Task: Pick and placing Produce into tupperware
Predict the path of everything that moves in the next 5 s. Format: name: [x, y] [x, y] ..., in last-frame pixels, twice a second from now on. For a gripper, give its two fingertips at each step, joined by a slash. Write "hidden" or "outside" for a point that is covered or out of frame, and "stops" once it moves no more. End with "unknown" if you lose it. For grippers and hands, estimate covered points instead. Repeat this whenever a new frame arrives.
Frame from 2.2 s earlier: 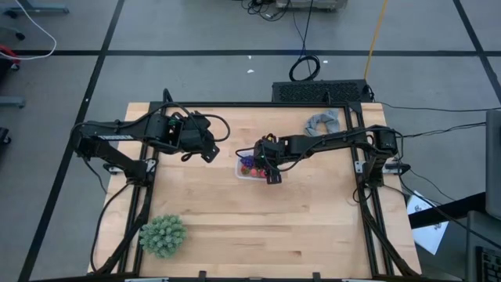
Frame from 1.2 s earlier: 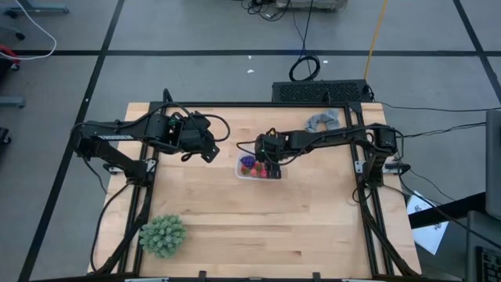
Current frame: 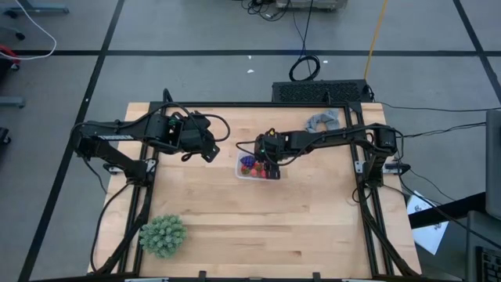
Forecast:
robot's right gripper: [263, 164]/[263, 153] [263, 164]/[263, 153] [263, 164]/[263, 153] [263, 165]/[263, 154] [263, 165]/[263, 154] [262, 165]/[263, 154] [263, 167]/[262, 156] [263, 168]/[262, 155] [263, 168]/[262, 153] [264, 168]/[263, 151] [278, 171]/[281, 154]

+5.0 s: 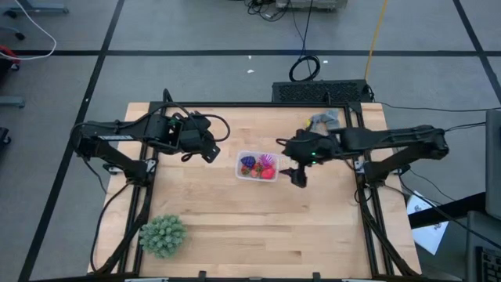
robot's left gripper: [201, 128]/[214, 140] [204, 129]/[216, 143] [181, 120]/[191, 135] [161, 114]/[169, 128] [153, 109]/[163, 122] [151, 113]/[158, 124] [154, 118]/[160, 128] [158, 123]/[162, 129] [151, 113]/[151, 113] [137, 102]/[137, 102] [132, 126]/[132, 126]
robot's right gripper: [278, 171]/[281, 154] [283, 166]/[284, 148] [282, 159]/[282, 149] [307, 142]/[307, 142] [336, 138]/[336, 138] [337, 139]/[337, 138] [337, 139]/[337, 138] [337, 141]/[337, 140] [337, 141]/[337, 140] [336, 149]/[336, 148] [341, 153]/[341, 153]

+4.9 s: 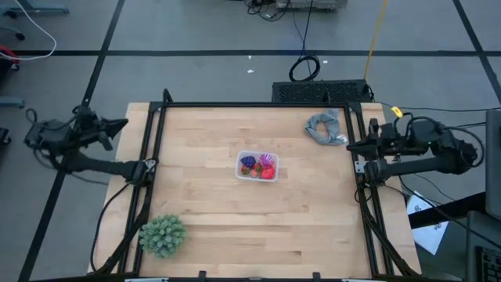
robot's left gripper: [131, 120]/[131, 120] [145, 140]/[145, 140] [175, 149]/[175, 149] [176, 146]/[176, 146] [189, 157]/[189, 158] [192, 174]/[192, 175] stops
robot's right gripper: [345, 148]/[345, 147] [327, 159]/[327, 158] [315, 167]/[315, 167] [324, 165]/[324, 165] [318, 169]/[318, 169] [315, 177]/[315, 177] stops

